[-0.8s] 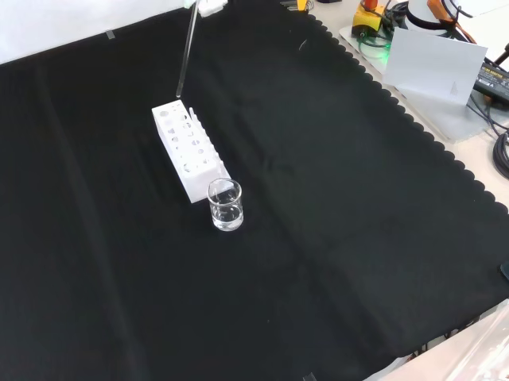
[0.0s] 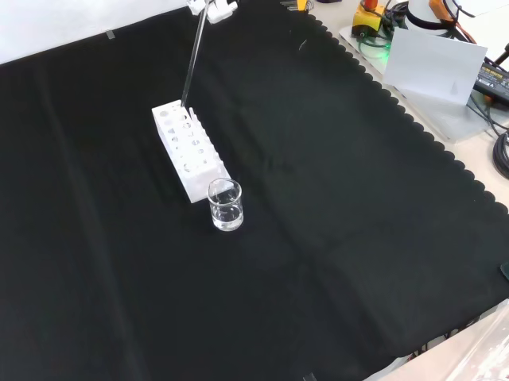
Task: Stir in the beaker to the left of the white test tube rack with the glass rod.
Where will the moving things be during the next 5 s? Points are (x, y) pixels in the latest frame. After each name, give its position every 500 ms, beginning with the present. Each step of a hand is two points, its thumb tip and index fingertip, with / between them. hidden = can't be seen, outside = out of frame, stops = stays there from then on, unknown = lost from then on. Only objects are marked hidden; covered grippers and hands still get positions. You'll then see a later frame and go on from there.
glass rod: (196, 43) (212, 63) (231, 83) (239, 99) (238, 114) (237, 128) (235, 137) (233, 146) (233, 154) (237, 153) (242, 151)
white and black robot hand: (210, 17)/(199, 10) (226, 30)/(215, 25) (247, 50)/(237, 46) (254, 67)/(244, 64) (253, 83)/(243, 80) (251, 98)/(241, 96) (248, 108)/(239, 107) (245, 118)/(236, 118) (244, 127)/(234, 127) (248, 126)/(239, 127) (254, 124)/(245, 124)

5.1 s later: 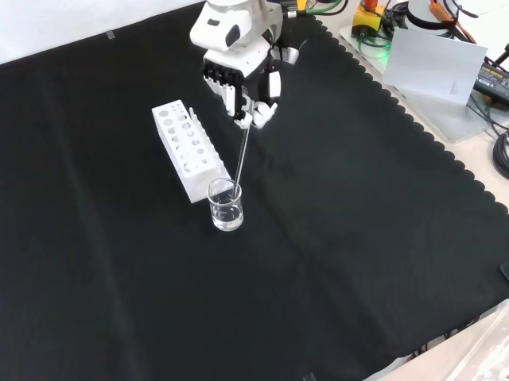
glass rod: (243, 151) (237, 166) (228, 161) (229, 156) (238, 162) (230, 166) (225, 156) (238, 158) (230, 163) (215, 159) (227, 144)
white and black robot hand: (255, 123)/(246, 124) (247, 142)/(238, 143) (237, 136)/(228, 137) (237, 130)/(228, 131) (247, 136)/(238, 138) (239, 141)/(230, 143) (234, 129)/(225, 130) (246, 131)/(237, 134) (238, 138)/(228, 141) (222, 133)/(212, 134) (235, 114)/(226, 116)

